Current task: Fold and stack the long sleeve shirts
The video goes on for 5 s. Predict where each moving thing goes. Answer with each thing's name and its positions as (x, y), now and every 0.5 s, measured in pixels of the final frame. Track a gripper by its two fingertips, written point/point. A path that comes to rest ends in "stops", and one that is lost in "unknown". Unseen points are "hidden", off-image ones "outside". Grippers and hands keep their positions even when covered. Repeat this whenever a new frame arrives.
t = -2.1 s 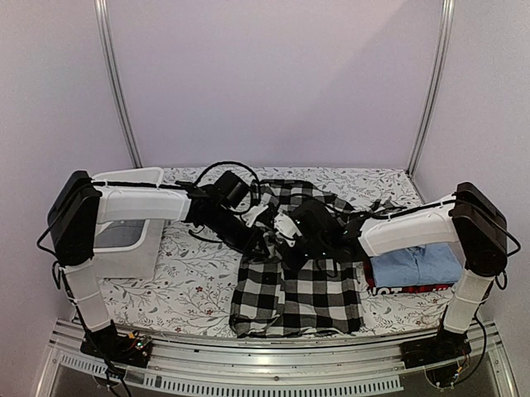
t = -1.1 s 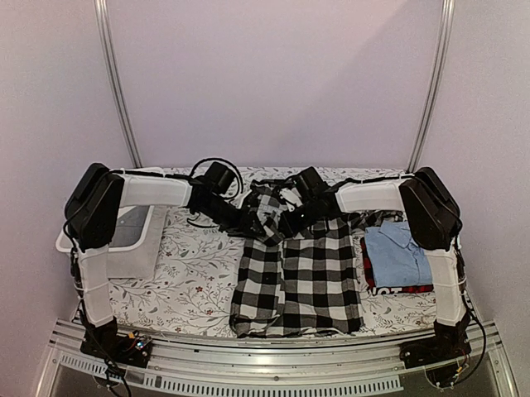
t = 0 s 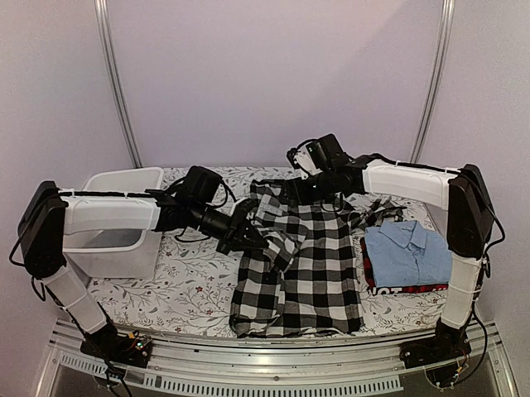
black and white plaid shirt: (298, 259) (298, 259) (298, 259) (298, 259) (299, 259) (300, 259) (301, 260) (296, 254) (290, 247) (287, 244) (281, 250)
robot's left gripper: (268, 247)/(268, 247) (248, 286)/(249, 285) (230, 279)/(238, 276) (251, 273)/(253, 272) (255, 294)/(260, 293) (244, 283)/(254, 283) (259, 233)/(264, 233) (261, 211)/(265, 210) (245, 199)/(249, 198) (243, 198)/(250, 196) (245, 181)/(258, 176)
robot's right gripper: (280, 198)/(299, 194) (285, 213)/(306, 209) (281, 217)/(295, 215) (276, 223)/(285, 223) (285, 224)/(293, 225) (286, 221)/(295, 222) (287, 212)/(296, 213) (297, 224)/(307, 225) (299, 243)/(311, 243) (318, 281)/(330, 280) (298, 308)/(311, 306)

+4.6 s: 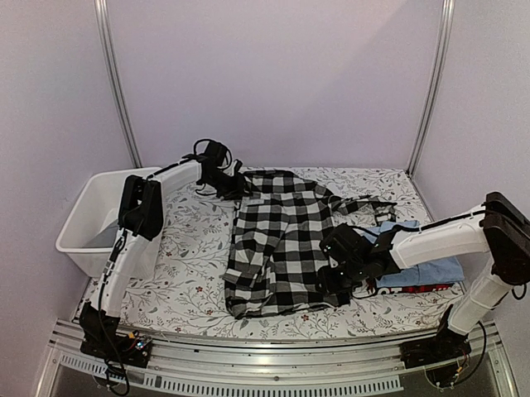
black and white plaid shirt: (287, 244) (279, 252) (279, 252) (279, 252) (279, 252) (279, 252) stops
robot's left gripper: (244, 198)/(252, 195) (247, 175)/(260, 170) (234, 243)/(249, 241) (243, 266)/(258, 266) (244, 264)/(259, 264) (243, 258)/(259, 258) (234, 243)/(249, 241) (234, 238)/(247, 235) (237, 219)/(249, 214) (243, 221)/(253, 218) (254, 213)/(254, 213)
robot's right gripper: (316, 288)/(328, 287) (296, 309)/(311, 307) (320, 244)/(338, 247) (367, 197)/(385, 208) (377, 196)/(388, 210) (381, 200)/(381, 200) (313, 189)/(314, 190) (293, 222)/(307, 222) (293, 221)/(307, 220) (314, 224)/(329, 224) (325, 231)/(341, 231)

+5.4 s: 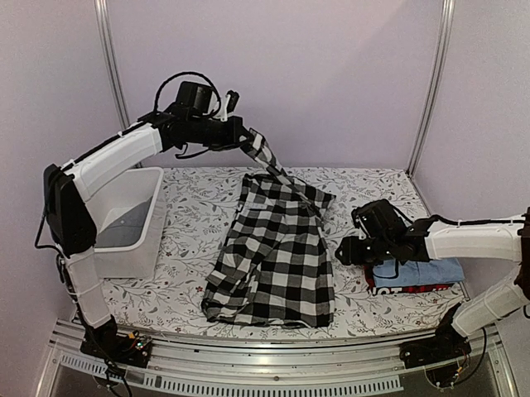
black and white plaid shirt: (274, 251) (274, 251) (274, 251) (270, 251) (264, 252) (259, 252) stops
robot's left gripper: (253, 140)/(253, 140) (243, 136)/(243, 136) (241, 136)/(241, 136) (237, 133)/(237, 133) (215, 130)/(215, 130) (212, 138)/(212, 138) (212, 138)/(212, 138) (206, 144)/(206, 144) (207, 146)/(207, 146) (210, 167)/(210, 166) (227, 199)/(227, 198)
robot's right gripper: (335, 255)/(351, 256) (320, 292)/(334, 291) (324, 316)/(333, 316) (306, 307)/(306, 307) (255, 300)/(255, 300) (247, 311)/(254, 309) (282, 223)/(297, 225) (301, 196)/(306, 198) (298, 177)/(302, 179) (288, 185)/(291, 188) (288, 186)/(291, 189)

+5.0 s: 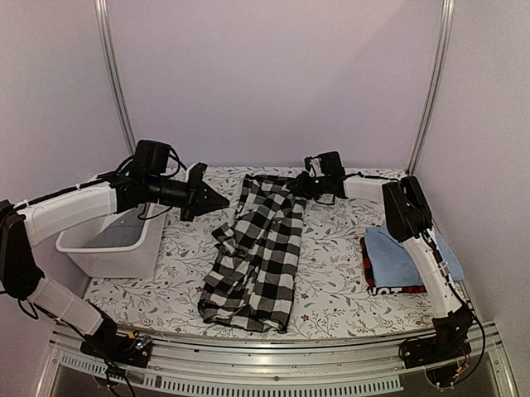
robot's left gripper: (229, 203)/(229, 203) (217, 232)/(230, 231) (225, 237)/(241, 245) (226, 242)/(239, 252) (232, 246)/(232, 246) (246, 219)/(246, 219) (264, 241)/(273, 248) (230, 251)/(242, 254) (227, 255)/(240, 255) (232, 265)/(244, 265) (251, 267)/(251, 267)
robot's right gripper: (288, 186)/(292, 189) (290, 173)/(297, 177) (287, 172)/(297, 174) (291, 178)/(301, 180) (292, 185)/(302, 186) (293, 186)/(303, 187) (295, 193)/(306, 194) (283, 216)/(295, 215) (273, 247)/(291, 244) (280, 253)/(297, 251) (288, 259)/(303, 257)

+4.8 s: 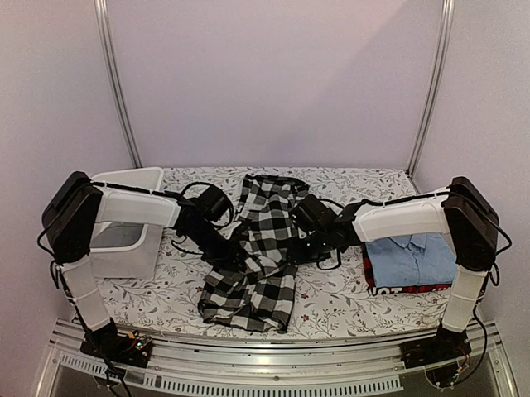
robot's left gripper: (241, 270)/(246, 270) (256, 262)/(256, 262) (255, 285)/(264, 287) (259, 287)/(270, 288) (264, 287)/(266, 287) (253, 283)/(256, 283) (239, 272)/(243, 272) (243, 276)/(248, 276) (245, 275)/(250, 275) stops
robot's right gripper: (288, 257)/(302, 256) (287, 258)/(301, 257) (290, 262)/(304, 261) (279, 269)/(292, 268) (275, 279)/(287, 278) (265, 291)/(278, 289) (263, 281)/(265, 281) (263, 293)/(277, 293) (263, 293)/(271, 293) (269, 289)/(269, 289) (265, 292)/(282, 291)

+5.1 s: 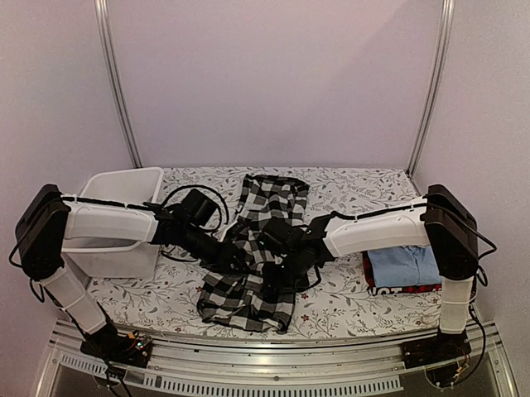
robot's left gripper: (244, 272)/(249, 272) (244, 273)/(249, 273) (244, 274)/(249, 273) (244, 274)/(249, 273) (239, 267)/(244, 266) (219, 253)/(228, 252) (230, 253)/(233, 253) (236, 261)/(240, 260) (235, 201)/(239, 201) (249, 196)/(252, 195) (242, 188)/(244, 187)
robot's right gripper: (264, 290)/(282, 290) (261, 282)/(274, 283) (265, 279)/(265, 279) (274, 290)/(274, 290) (275, 296)/(286, 294) (282, 233)/(292, 234) (266, 214)/(271, 216) (274, 211)/(278, 214) (273, 191)/(276, 192) (272, 192)/(274, 193) (282, 189)/(285, 191)

